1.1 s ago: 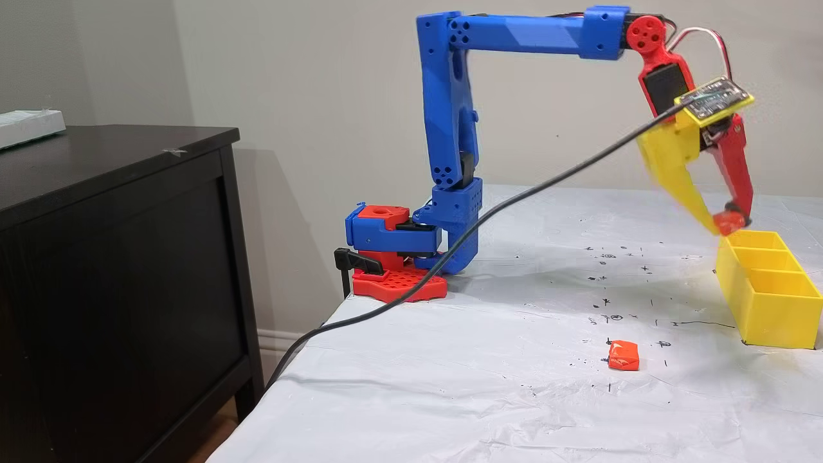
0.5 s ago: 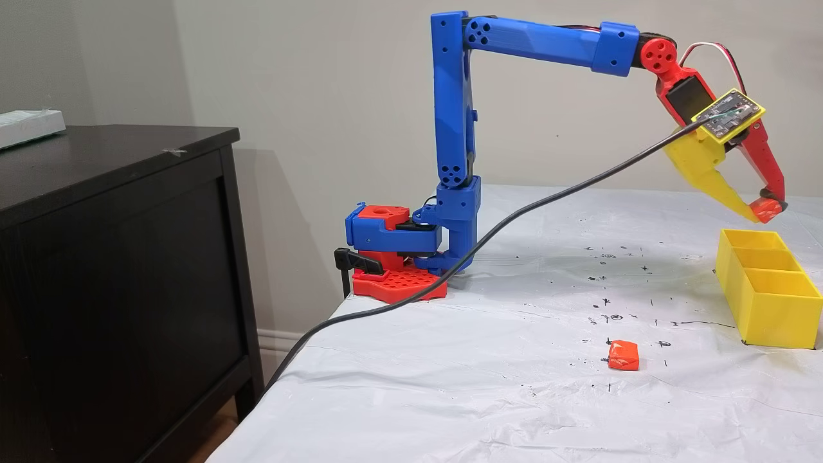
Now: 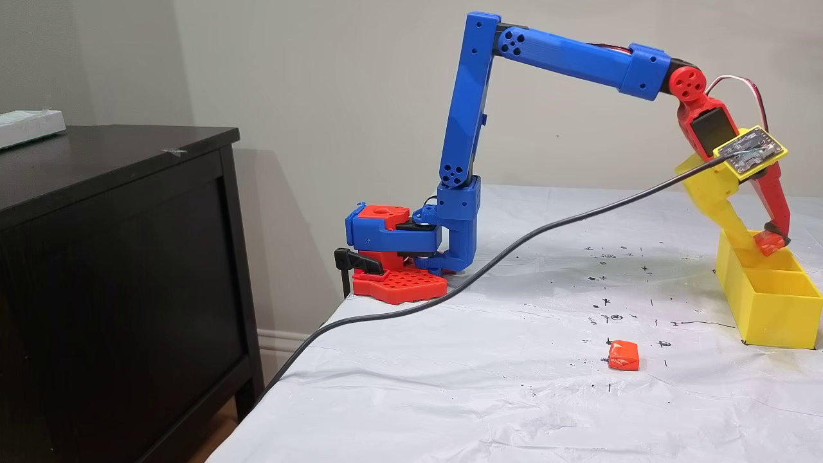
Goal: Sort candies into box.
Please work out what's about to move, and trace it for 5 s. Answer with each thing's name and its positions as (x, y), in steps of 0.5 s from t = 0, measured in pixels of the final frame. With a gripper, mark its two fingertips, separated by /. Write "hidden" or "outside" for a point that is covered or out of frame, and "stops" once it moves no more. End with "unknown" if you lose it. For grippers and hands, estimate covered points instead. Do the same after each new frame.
red wrapped candy: (624, 355) (624, 355) (624, 355) (624, 355) (624, 355) (624, 355) (624, 355) (623, 355) (642, 332) (693, 274) (745, 238)
yellow and red gripper: (760, 256)/(786, 242) (757, 251)/(811, 226) (715, 268)/(766, 252) (673, 285)/(721, 277) (630, 302)/(675, 302) (610, 330)/(682, 328) (595, 349)/(670, 351) (596, 362)/(656, 369) (624, 342)/(664, 344) (679, 286)/(715, 279) (733, 251)/(768, 239)

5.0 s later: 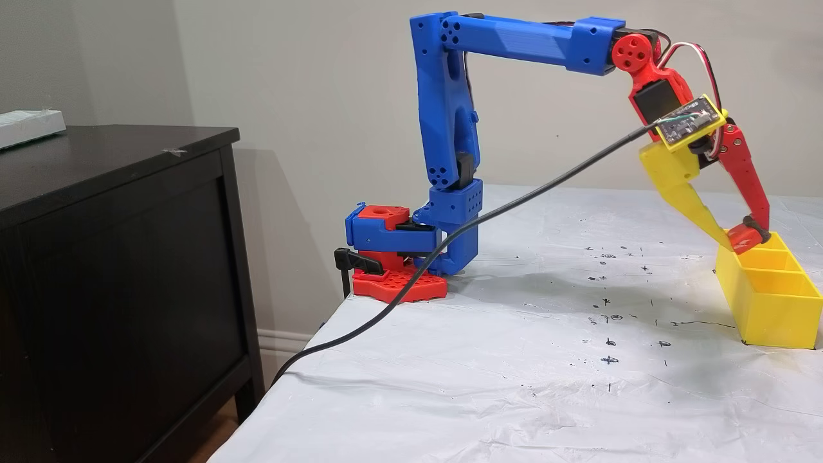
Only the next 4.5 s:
red wrapped candy: (745, 238) (774, 250) (770, 261) (774, 262) hidden hidden hidden hidden hidden hidden
yellow and red gripper: (733, 251)/(768, 239) (765, 265)/(797, 251) (757, 272)/(793, 264) (757, 269)/(798, 259) (755, 262)/(780, 256) (717, 264)/(734, 259) (657, 271)/(670, 267) (597, 278)/(606, 275) (583, 282)/(590, 279) (580, 286)/(586, 283)

